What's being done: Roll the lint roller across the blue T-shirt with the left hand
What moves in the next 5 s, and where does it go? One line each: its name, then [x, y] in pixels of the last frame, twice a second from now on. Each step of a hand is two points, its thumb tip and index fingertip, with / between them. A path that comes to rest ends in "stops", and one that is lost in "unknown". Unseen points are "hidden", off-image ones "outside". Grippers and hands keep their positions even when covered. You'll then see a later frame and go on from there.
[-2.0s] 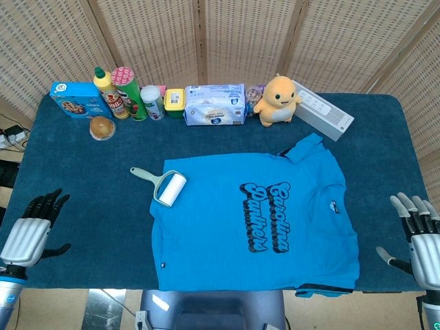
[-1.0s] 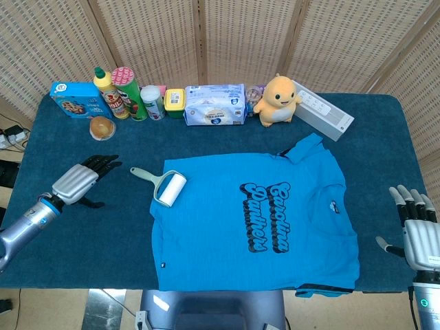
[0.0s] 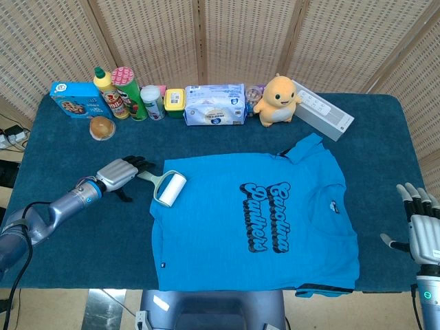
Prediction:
left robot hand: [132, 200]/[155, 165] [136, 201]/[152, 171] [140, 201]/[152, 174] [144, 201]/[150, 180] [146, 197]/[150, 182] [148, 195]/[150, 182] [147, 193]/[149, 181] [146, 190]/[148, 178] [145, 189]/[146, 177] [147, 186]/[148, 175] [153, 187]/[154, 175]

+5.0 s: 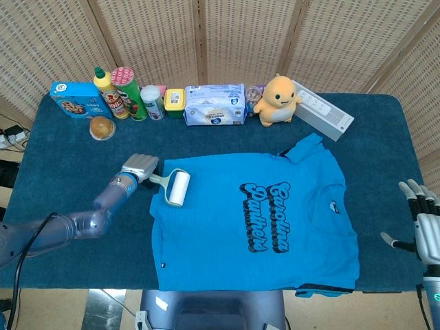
pale green lint roller: [168, 185] [177, 189] [185, 189] [196, 191] [208, 193] [220, 196] [233, 199] [237, 200] [224, 196] [203, 190] [186, 187]
left robot hand: [153, 187]/[154, 175] [163, 190]/[164, 179] [171, 191]/[172, 179] [182, 193]/[183, 181] [194, 195]/[196, 183] [207, 198]/[208, 186] [219, 200]/[221, 189] [224, 201]/[226, 190] [210, 198]/[212, 187] [189, 194]/[190, 182] [170, 192]/[172, 180]
right robot hand: [381, 233]/[399, 182] [382, 233]/[401, 182] [384, 233]/[403, 182] [385, 233]/[406, 182] [387, 233]/[409, 181] [389, 232]/[412, 181] [390, 233]/[414, 181] [391, 233]/[414, 181] [390, 233]/[413, 181] [388, 235]/[410, 182] [386, 235]/[407, 183]

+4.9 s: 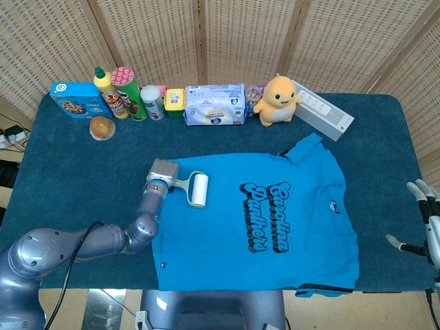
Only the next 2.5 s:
pale green lint roller: [188, 187] [176, 185] [173, 195] [170, 194] stops
left robot hand: [173, 192]/[175, 180] [162, 190]/[163, 178] [157, 202]/[159, 188] [152, 204]/[164, 167] [124, 210]/[134, 162] [99, 215]/[102, 166]

